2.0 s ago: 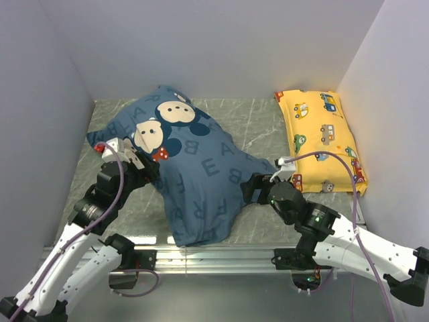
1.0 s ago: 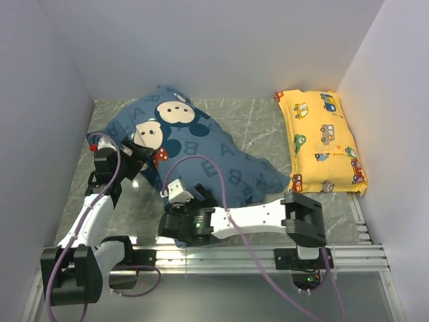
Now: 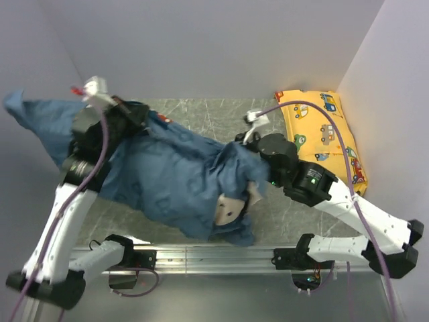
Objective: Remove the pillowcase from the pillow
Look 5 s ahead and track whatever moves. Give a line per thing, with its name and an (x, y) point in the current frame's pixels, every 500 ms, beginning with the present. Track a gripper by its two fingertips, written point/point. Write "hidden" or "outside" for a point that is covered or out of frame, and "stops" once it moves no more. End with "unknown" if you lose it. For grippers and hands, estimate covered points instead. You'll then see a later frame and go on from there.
blue cartoon pillowcase: (153, 166) (167, 172) (169, 168) (171, 163) (169, 163) (167, 163) (165, 162) stops
robot's left gripper: (149, 106)/(149, 106) (188, 114)/(204, 110) (180, 143)/(199, 143) (193, 173)/(214, 180) (191, 169)/(199, 170) (170, 138)/(170, 138) (179, 148)/(179, 148) (183, 146)/(183, 146) (174, 141)/(174, 141) (181, 143)/(184, 143) (179, 143)/(195, 143)
robot's right gripper: (218, 154)/(218, 154) (226, 174)/(226, 174) (229, 145)/(243, 149) (230, 159)/(245, 160) (225, 178)/(230, 178) (244, 182)/(244, 182) (247, 181)/(251, 182) (216, 154)/(236, 156) (252, 176)/(252, 176) (233, 186)/(233, 186) (231, 183)/(231, 183)

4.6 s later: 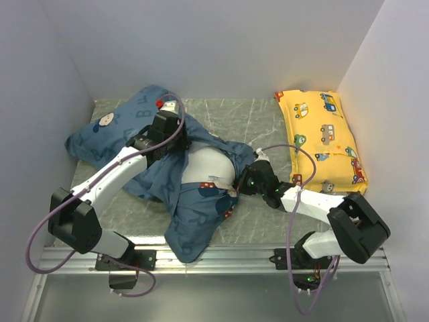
white pillow: (176, 155) (176, 155) (175, 155) (174, 155) (174, 155) (170, 156) (170, 155) (172, 154) (173, 150) (173, 146) (172, 142)
robot's left gripper: (179, 144)/(190, 143) (180, 141)/(199, 141) (204, 150)/(226, 156) (213, 166)/(226, 171) (215, 158)/(215, 158) (204, 154)/(204, 154) (196, 160)/(196, 160) (205, 140)/(205, 140) (214, 128)/(214, 128) (212, 121)/(212, 121) (201, 103)/(201, 103)
robot's right gripper: (232, 185)/(232, 185) (231, 183)/(231, 183) (232, 183)/(232, 183) (234, 183)/(234, 183) (240, 176)/(240, 176) (238, 161)/(238, 161) (243, 168)/(243, 168) (231, 171)/(241, 173) (227, 175)/(243, 173) (231, 187)/(231, 187) (236, 208)/(236, 208)

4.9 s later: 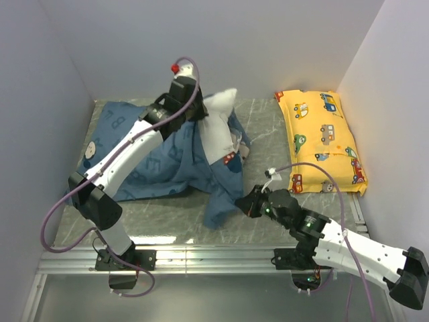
blue cartoon pillowcase: (160, 157) (149, 151) (149, 153) (149, 153) (150, 153) (151, 154) (147, 157) (150, 159) (160, 161) (168, 160) (174, 161)
white pillow: (173, 144) (166, 136) (168, 141) (168, 142) (169, 143) (170, 146) (168, 154) (172, 159) (183, 161) (192, 162) (198, 162)
robot's left gripper: (206, 110)/(206, 110) (194, 96)/(194, 96) (198, 108)/(198, 108) (199, 109)/(199, 109) (199, 110)/(199, 110) (196, 100)/(196, 100) (199, 130)/(199, 130) (213, 137)/(213, 137) (229, 142)/(229, 142) (225, 131)/(240, 130) (150, 128)/(170, 122)
robot's right gripper: (235, 202)/(236, 202) (233, 226)/(233, 226) (222, 167)/(239, 168) (222, 163)/(231, 164) (228, 167)/(228, 167) (232, 197)/(232, 197) (222, 190)/(231, 191) (229, 172)/(244, 174) (214, 182)/(231, 182) (233, 177)/(233, 177) (239, 177)/(241, 177)

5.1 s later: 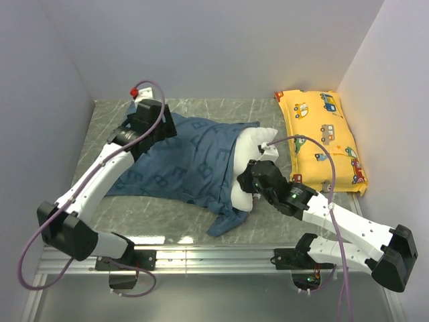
blue cartoon pillowcase: (176, 161) (178, 161) (178, 158) (176, 154) (177, 152) (182, 150) (180, 149) (173, 150) (174, 152) (173, 155) (168, 156)
white pillow: (200, 162) (202, 160) (216, 155) (214, 154) (210, 154) (213, 152) (213, 152) (214, 152) (212, 159) (210, 166) (207, 168)
robot's left gripper: (151, 134)/(171, 128) (161, 133)/(161, 133) (141, 120)/(141, 120) (149, 109)/(149, 109) (139, 128)/(156, 120) (148, 156)/(161, 147) (145, 145)/(145, 145) (119, 143)/(119, 143) (120, 149)/(120, 149) (121, 166)/(121, 166) (109, 150)/(114, 144)
robot's right gripper: (239, 177)/(241, 177) (240, 174)/(242, 174) (258, 169)/(260, 169) (255, 174)/(257, 174) (247, 169)/(249, 169) (246, 167)/(248, 167) (247, 165)/(249, 165) (260, 160)/(262, 160) (256, 175)/(269, 176) (237, 150)/(259, 151) (226, 167)/(226, 167)

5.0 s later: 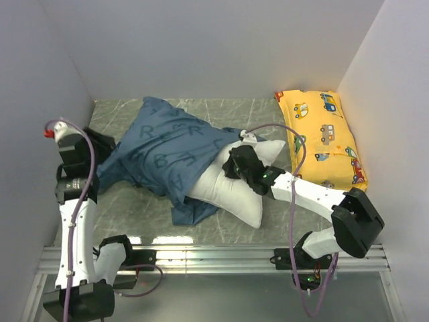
blue cartoon pillowcase: (168, 156) (165, 157) (166, 157) (168, 157) (170, 176) (170, 177) (168, 173) (171, 173) (170, 174) (168, 177) (170, 171)
white pillow: (206, 168) (203, 170) (204, 171) (206, 172) (217, 176) (221, 178) (219, 176) (220, 175) (219, 178) (219, 183) (220, 190)
robot's left gripper: (105, 145)/(112, 138) (144, 119)/(162, 115) (155, 115)/(176, 115) (170, 122)/(170, 122) (137, 116)/(137, 116) (134, 122)/(134, 122) (135, 108)/(155, 100) (159, 176)/(178, 170) (169, 169)/(169, 169) (166, 114)/(173, 113) (171, 114)/(193, 110)
robot's right gripper: (224, 168)/(224, 168) (215, 172)/(215, 172) (216, 171)/(216, 171) (218, 171)/(218, 171) (247, 169)/(247, 169) (254, 173)/(254, 173) (244, 165)/(258, 167) (226, 185)/(248, 178) (228, 185)/(228, 185) (227, 152)/(227, 152) (228, 168)/(228, 168)

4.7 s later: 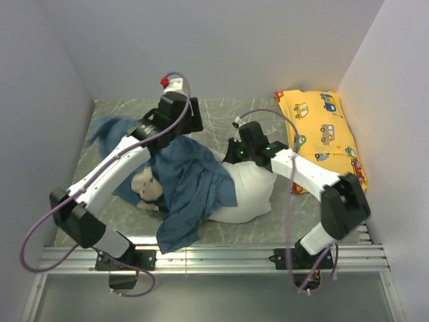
blue cartoon pillowcase: (168, 178) (171, 165) (175, 162) (168, 148) (162, 138) (166, 140) (165, 150) (163, 163) (148, 174) (144, 174) (145, 174)
white pillow: (221, 185) (219, 194) (218, 197) (218, 184) (222, 171) (226, 171) (223, 180) (218, 192) (212, 190) (213, 188) (212, 186)
robot's left gripper: (182, 122)/(201, 120) (145, 111)/(169, 103) (175, 123)/(198, 121) (157, 109)/(157, 109) (117, 121)/(117, 121) (108, 125)/(120, 115) (120, 90)/(142, 82) (159, 129)/(180, 128) (154, 127)/(154, 127) (115, 128)/(115, 128) (132, 125)/(132, 125)
robot's right gripper: (223, 166)/(223, 166) (233, 171)/(233, 171) (232, 172)/(232, 172) (238, 168)/(238, 168) (254, 160)/(254, 160) (253, 163)/(253, 163) (247, 178)/(247, 178) (227, 213)/(227, 213) (224, 210)/(224, 210) (233, 208)/(233, 208) (204, 186)/(226, 174)

